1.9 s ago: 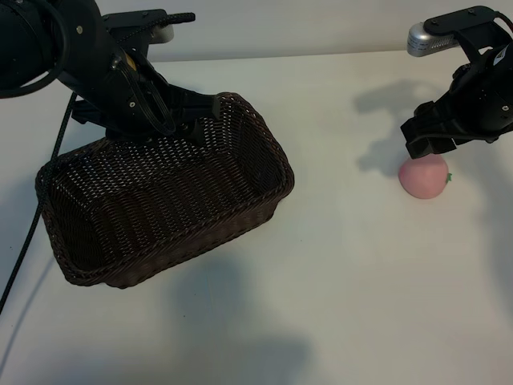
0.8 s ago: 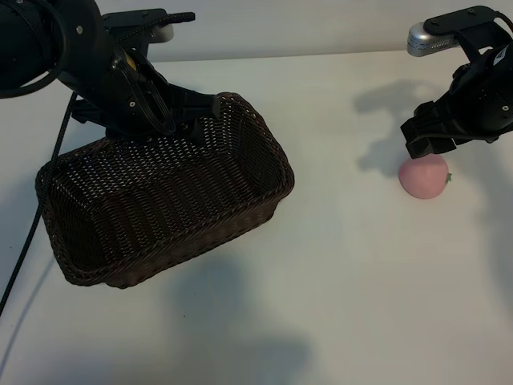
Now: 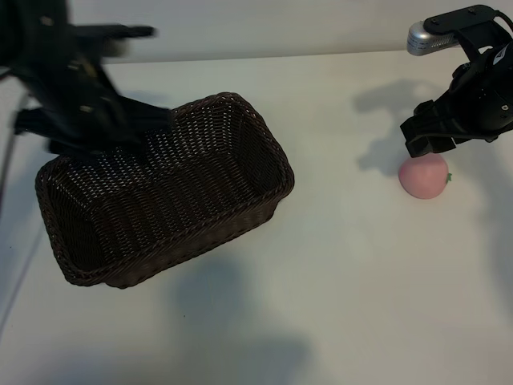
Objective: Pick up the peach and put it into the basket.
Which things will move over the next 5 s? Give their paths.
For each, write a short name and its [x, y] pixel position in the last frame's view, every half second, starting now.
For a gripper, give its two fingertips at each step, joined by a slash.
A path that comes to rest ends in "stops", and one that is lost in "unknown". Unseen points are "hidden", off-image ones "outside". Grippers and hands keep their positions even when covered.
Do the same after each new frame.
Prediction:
dark brown wicker basket: [164, 189] [164, 189] [164, 189] [164, 189] [164, 189] [179, 185] [181, 183] [177, 163] [171, 140] [209, 131] [256, 152]
left gripper: [145, 160]/[91, 164] [65, 176]/[6, 191] [64, 212]/[8, 227] [81, 223]/[25, 242] [113, 234]/[56, 250] [105, 233]/[82, 242] [100, 231]/[86, 237] [94, 203]/[80, 209] [87, 169]/[74, 175] [125, 148]/[112, 152] [175, 160]/[161, 162]

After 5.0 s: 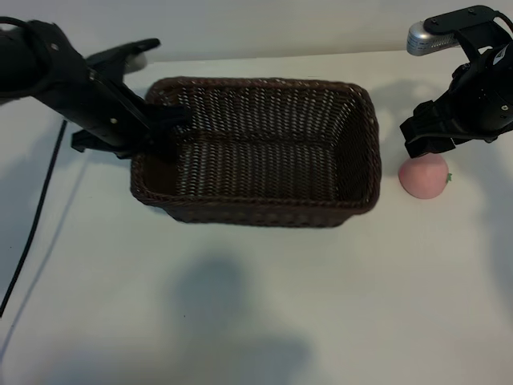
dark brown wicker basket: [256, 152] [260, 156] [263, 159] stops
left gripper: [175, 160]/[161, 162] [180, 164]/[167, 166] [192, 161]/[156, 168] [163, 129]/[109, 135] [70, 104]/[34, 110] outside outside outside outside outside outside
right gripper: [414, 158]/[436, 153] [414, 158]/[436, 153] [414, 158]/[436, 153] [414, 158]/[436, 153] [414, 158]/[436, 154] [414, 159]/[436, 154] [414, 159]/[436, 154] [414, 159]/[436, 154] [414, 159]/[438, 154] [419, 159]/[448, 152] [423, 159]/[458, 150]

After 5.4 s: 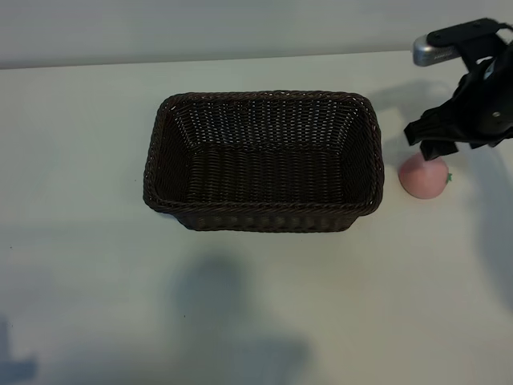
pink peach: [424, 176] [428, 171] [431, 166] [435, 161] [400, 133] [363, 104] [328, 130] [309, 163] [306, 174] [302, 177] [302, 177]
right gripper: [426, 160]/[467, 148] [429, 159]/[461, 148] [432, 157]/[456, 147] [435, 156]/[451, 146] [398, 128]/[417, 120] [360, 99]/[382, 93] [325, 127]/[346, 121] [305, 162]/[328, 154] [292, 149]/[326, 136] [336, 103]/[382, 87] [446, 77]/[486, 64]

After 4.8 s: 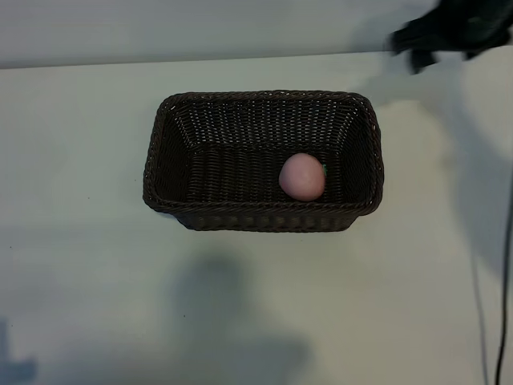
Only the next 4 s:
right gripper: [415, 73]/[467, 59] [490, 83]/[511, 71] outside outside outside outside outside outside outside

